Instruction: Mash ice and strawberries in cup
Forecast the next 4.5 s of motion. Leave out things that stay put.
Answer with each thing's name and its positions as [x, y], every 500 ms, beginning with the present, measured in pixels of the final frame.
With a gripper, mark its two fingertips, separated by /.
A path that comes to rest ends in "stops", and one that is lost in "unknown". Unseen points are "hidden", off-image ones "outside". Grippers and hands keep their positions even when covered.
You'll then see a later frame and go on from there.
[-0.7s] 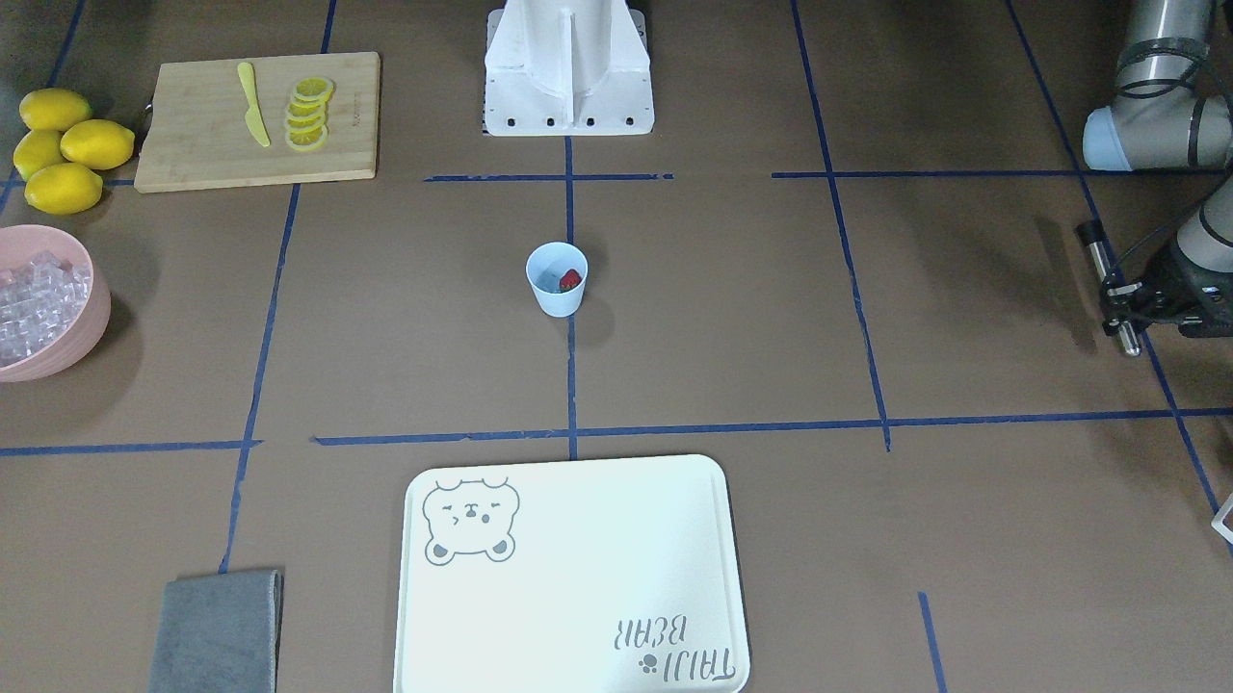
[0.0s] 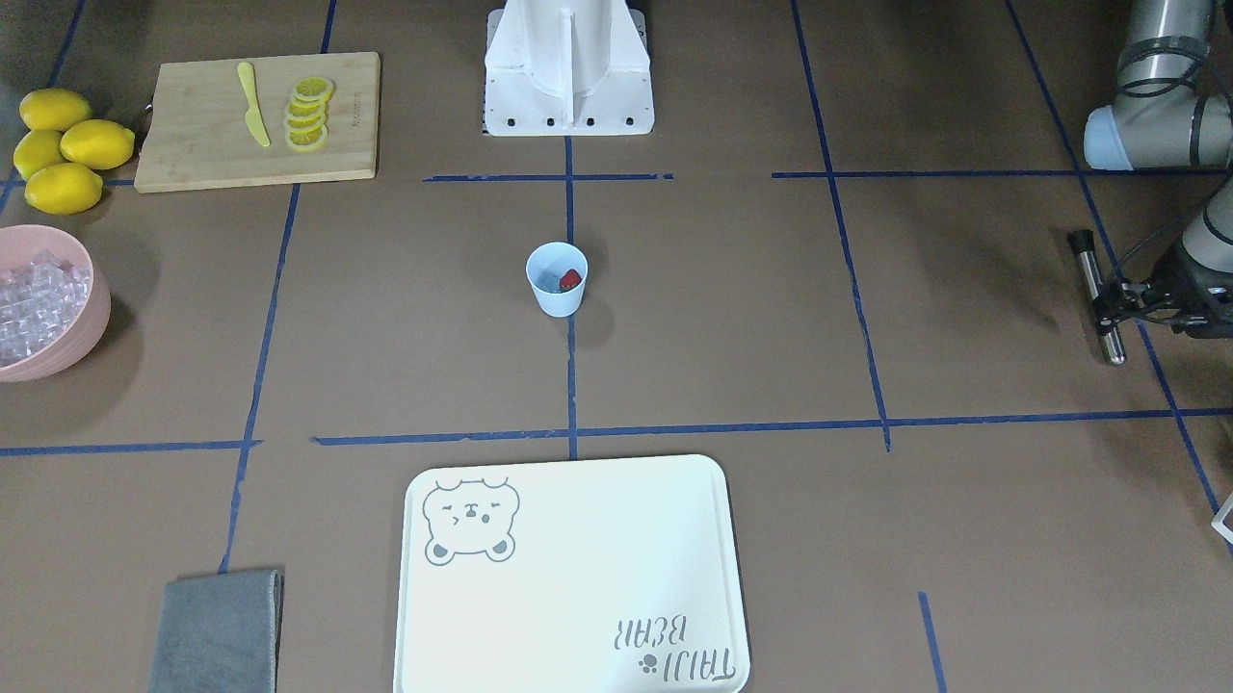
robot's left gripper: [1169, 331]/[1101, 333] [1231, 312]/[1155, 308] outside outside outside outside outside stops

